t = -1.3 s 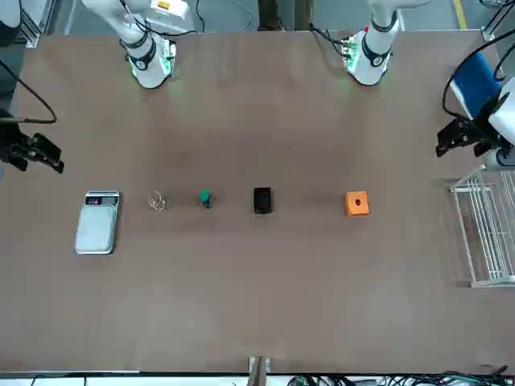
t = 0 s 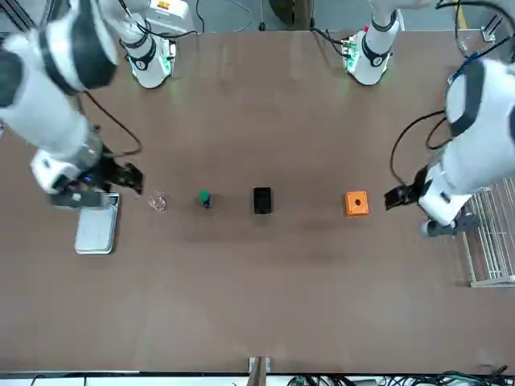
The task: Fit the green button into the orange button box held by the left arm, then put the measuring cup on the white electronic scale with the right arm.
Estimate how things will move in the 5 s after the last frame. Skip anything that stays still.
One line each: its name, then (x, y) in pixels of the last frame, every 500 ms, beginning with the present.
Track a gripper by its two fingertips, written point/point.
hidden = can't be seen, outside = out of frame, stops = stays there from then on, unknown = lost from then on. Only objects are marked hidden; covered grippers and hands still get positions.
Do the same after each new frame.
left gripper: (109, 191)/(141, 193) (138, 195)/(165, 196) (168, 199)/(190, 199) (198, 203)/(214, 202) (199, 202)/(210, 202) (198, 202)/(208, 202) (200, 201)/(210, 201) (241, 195)/(251, 194) (257, 197)/(266, 196) stops
right gripper: (387, 208)/(418, 204) (374, 207)/(402, 205) (361, 206)/(386, 205) (348, 204)/(369, 206) (348, 206)/(368, 207) stops

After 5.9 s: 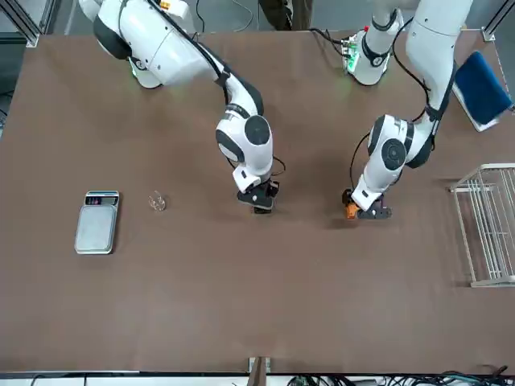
orange button box: (355, 207) (340, 208) (325, 210) (308, 209) (282, 200) (269, 195) (267, 194) stops
left gripper: (257, 199)/(270, 198) (238, 197)/(253, 198) (219, 196)/(237, 197) (184, 190)/(207, 192) (86, 164)/(118, 166) (33, 154)/(70, 154) (51, 166)/(85, 166) (98, 188)/(126, 190) (133, 202)/(154, 204) (146, 205)/(164, 207) (150, 204)/(166, 206)
right gripper: (344, 207)/(365, 208) (329, 207)/(350, 209) (315, 208)/(335, 211) (298, 207)/(318, 210) (272, 200)/(293, 202) (259, 196)/(280, 197) (257, 196)/(277, 196) stops

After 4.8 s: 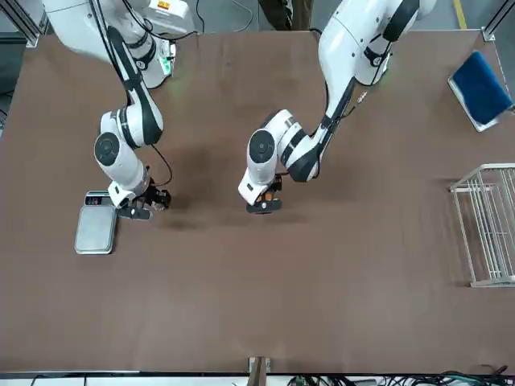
clear measuring cup: (157, 201) (157, 201) (158, 202) (158, 202) (158, 203) (158, 204) (158, 205) (157, 205) (155, 206) (142, 205) (108, 212)
left gripper: (150, 204)/(166, 206) (150, 204)/(165, 205) (151, 204)/(165, 205) (151, 205)/(165, 205) (150, 205)/(164, 205) (150, 206)/(164, 206) (150, 206)/(163, 206) (150, 207)/(163, 207) (148, 207)/(161, 207) (134, 206)/(148, 205) (99, 213)/(112, 212)

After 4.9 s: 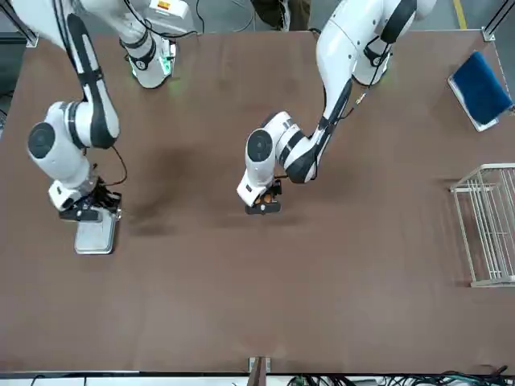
clear measuring cup: (113, 211) (85, 215) (89, 225) (93, 228) stops
left gripper: (105, 212)/(118, 211) (76, 214)/(89, 212) (81, 224)/(93, 222) (84, 228)/(95, 225) stops

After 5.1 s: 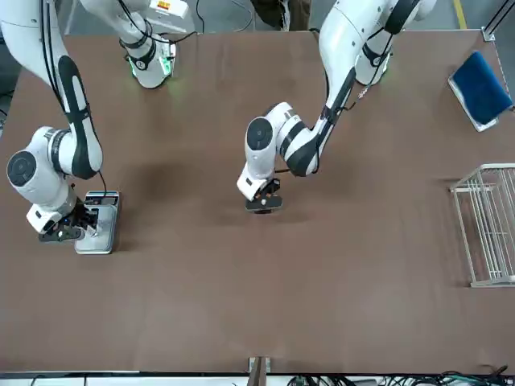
left gripper: (80, 230)/(97, 227) (76, 224)/(93, 222) (71, 219)/(90, 217) (64, 211)/(88, 209) (48, 206)/(83, 203) (42, 196)/(77, 194) (38, 190)/(72, 190) (37, 189)/(71, 189) (32, 187)/(67, 188) (28, 185)/(63, 187) (26, 185)/(61, 188)

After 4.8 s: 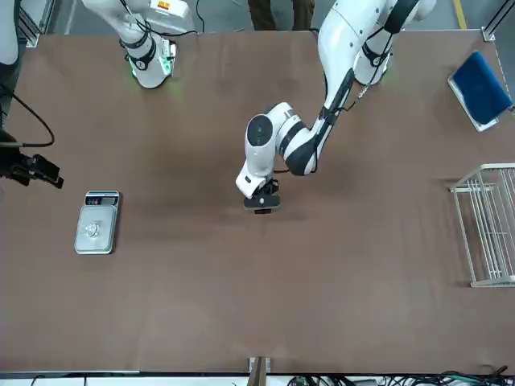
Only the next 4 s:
right gripper: (252, 199)/(273, 196) (252, 199)/(274, 196) (251, 199)/(274, 196) (251, 199)/(275, 196) (253, 197)/(278, 194) (281, 195)/(309, 191) (332, 191)/(364, 186) (405, 167)/(441, 163) (426, 151)/(464, 150)

